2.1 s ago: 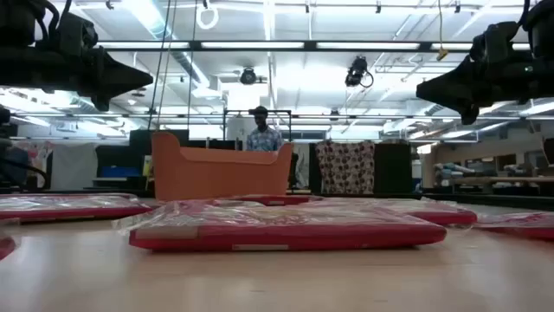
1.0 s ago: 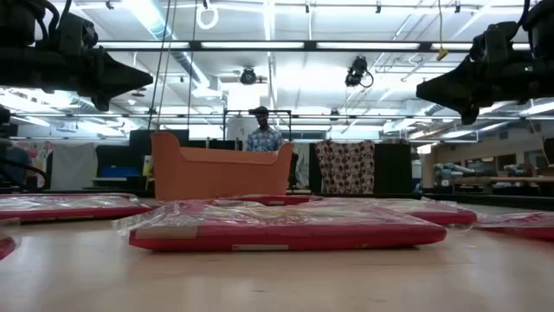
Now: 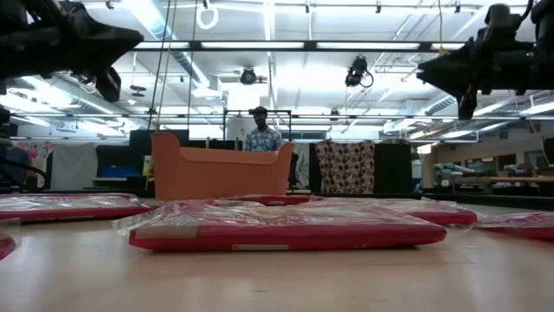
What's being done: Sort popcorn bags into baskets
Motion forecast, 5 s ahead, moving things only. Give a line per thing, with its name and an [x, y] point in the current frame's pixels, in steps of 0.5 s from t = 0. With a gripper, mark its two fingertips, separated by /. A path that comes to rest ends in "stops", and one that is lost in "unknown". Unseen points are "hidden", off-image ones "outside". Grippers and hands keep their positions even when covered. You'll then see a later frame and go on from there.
red popcorn bag: [61, 201] [61, 201] [61, 201] [61, 201] [61, 201] [61, 201] [61, 201] [61, 201] [62, 191] [130, 130] [211, 84]
robot's left gripper: [144, 39]/[143, 37] [161, 77]/[158, 67] [162, 107]/[161, 99] [144, 138]/[147, 135] [93, 175]/[100, 179] [80, 185]/[85, 196] [40, 191]/[45, 201] [45, 191]/[52, 203] [35, 205]/[36, 208] [106, 112]/[107, 111] [221, 63]/[221, 62]
robot's right gripper: [417, 66]/[416, 74] [412, 40]/[410, 48] [407, 44]/[405, 50] [398, 52]/[398, 54] [397, 51]/[397, 53] [392, 58]/[392, 59] [379, 73]/[379, 73] [377, 76]/[378, 77] stops

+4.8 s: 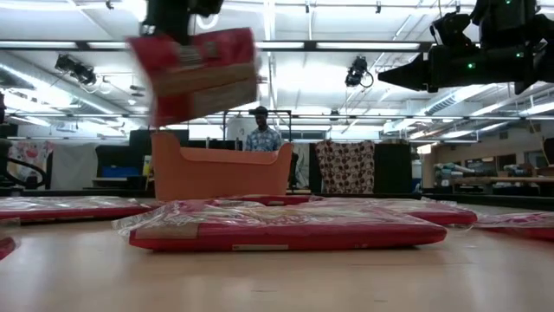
red popcorn bag: [197, 76] [231, 96] [227, 146] hidden hidden hidden hidden hidden hidden hidden hidden
red popcorn bag: [267, 201] [267, 201] [267, 201] [267, 201] [267, 201] [267, 201] [266, 194] [264, 151] [273, 97] [266, 86] hidden
robot's left gripper: [193, 51]/[193, 50] [226, 93]/[227, 94] [219, 144]/[220, 144] [246, 143]/[253, 143] [275, 163]/[283, 168] [275, 195]/[282, 204] [255, 201]/[256, 202] [256, 132]/[256, 132] [265, 61]/[265, 61] [256, 63]/[256, 63] [246, 82]/[246, 82]
robot's right gripper: [377, 77]/[378, 77] [377, 77]/[377, 77] [376, 82]/[377, 83] [376, 84]/[376, 84] [376, 84]/[376, 84] [376, 82]/[376, 83] [377, 98]/[378, 99] [378, 94]/[378, 95] [381, 92]/[381, 94] [384, 97]/[384, 98] [384, 98]/[384, 99]

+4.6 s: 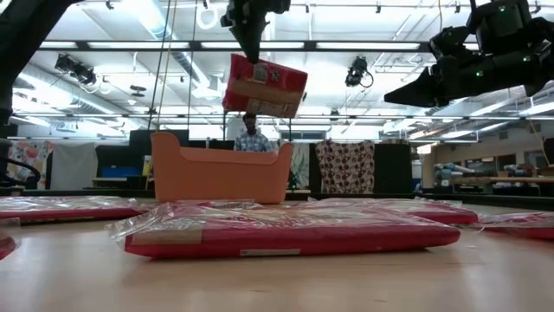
red popcorn bag: [209, 210] [209, 210] [209, 210] [209, 210] [209, 210] [210, 210] [212, 210] [229, 210] [240, 199] [268, 103] [214, 140]
robot's left gripper: [254, 66]/[254, 66] [234, 97]/[234, 97] [211, 136]/[211, 136] [231, 124]/[233, 123] [214, 131]/[198, 136] [200, 175]/[167, 192] [197, 194]/[162, 211] [202, 204]/[173, 222] [198, 206]/[196, 207] [256, 91]/[257, 91] [209, 132]/[209, 132]

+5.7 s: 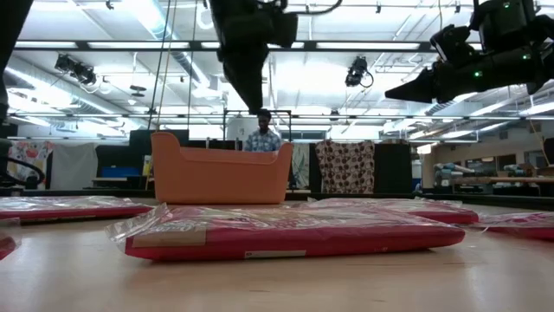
red popcorn bag: [66, 209] [66, 209] [66, 209] [62, 210] [42, 211] [29, 205] [113, 165] [203, 134] [246, 104] [222, 113] [206, 142]
robot's left gripper: [257, 112]/[260, 110] [183, 146]/[192, 148] [82, 179]/[89, 189] [46, 200]/[47, 218] outside outside [126, 139]/[126, 139] [202, 106]/[202, 106] [237, 75]/[237, 75] [209, 101]/[209, 101] [189, 133]/[189, 133]

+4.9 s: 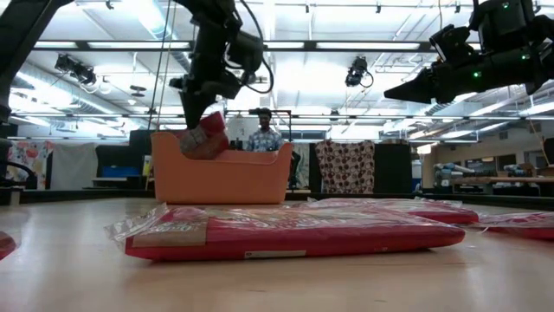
red popcorn bag: [204, 140] [210, 150] hidden hidden hidden hidden hidden hidden hidden hidden hidden
red popcorn bag: [3, 243] [3, 243] [3, 243] [3, 243] [3, 243] [3, 243] [3, 243] [3, 243] [3, 243] [85, 212] [122, 209]
red popcorn bag: [289, 234] [289, 234] [289, 234] [289, 234] [289, 234] [289, 234] [289, 234] [289, 234] [289, 234] [307, 232] [308, 233]
robot's left gripper: [191, 130]/[191, 130] [198, 137]/[199, 137] [241, 116]/[244, 115] [263, 103]/[258, 104] [248, 111]/[237, 108] [140, 122]/[113, 105] outside outside outside [114, 187]/[96, 196] [141, 140]/[124, 144]
robot's right gripper: [384, 94]/[384, 94] [384, 95]/[384, 94] [385, 96]/[386, 96] [387, 98]/[388, 97] [391, 85]/[391, 85] [391, 83]/[391, 83] [391, 84]/[391, 84] [391, 85]/[391, 85] [390, 84]/[391, 84] [388, 86]/[388, 86] [388, 89]/[388, 89]

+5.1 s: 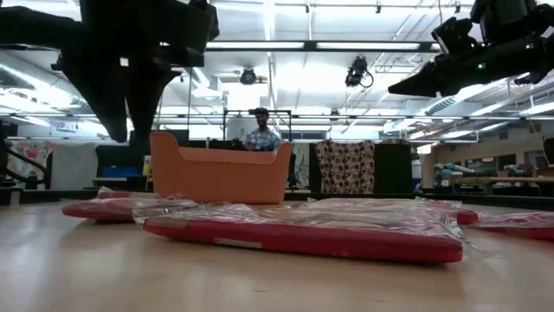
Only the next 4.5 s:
red popcorn bag: [129, 208] [129, 208] [129, 208] [129, 209] [178, 209] [209, 159] [206, 167] [201, 181] [185, 207] [185, 207]
red popcorn bag: [308, 233] [308, 233] [308, 233] [308, 233] [319, 236] stops
robot's left gripper: [143, 141]/[121, 145] [124, 170]/[86, 178] [115, 193]/[75, 204] [113, 208]/[80, 220] [123, 203]/[123, 203] [184, 130]/[184, 130] [221, 120]/[221, 120] [246, 99]/[246, 99] [230, 142]/[233, 140] [213, 179]/[202, 193]
robot's right gripper: [388, 90]/[388, 90] [388, 91]/[389, 91] [387, 86]/[387, 86] [387, 85]/[387, 85] [387, 85]/[387, 85] [387, 86]/[387, 86] [387, 85]/[387, 85] [373, 92]/[371, 93] [370, 99]/[369, 100] [370, 100]/[369, 100]

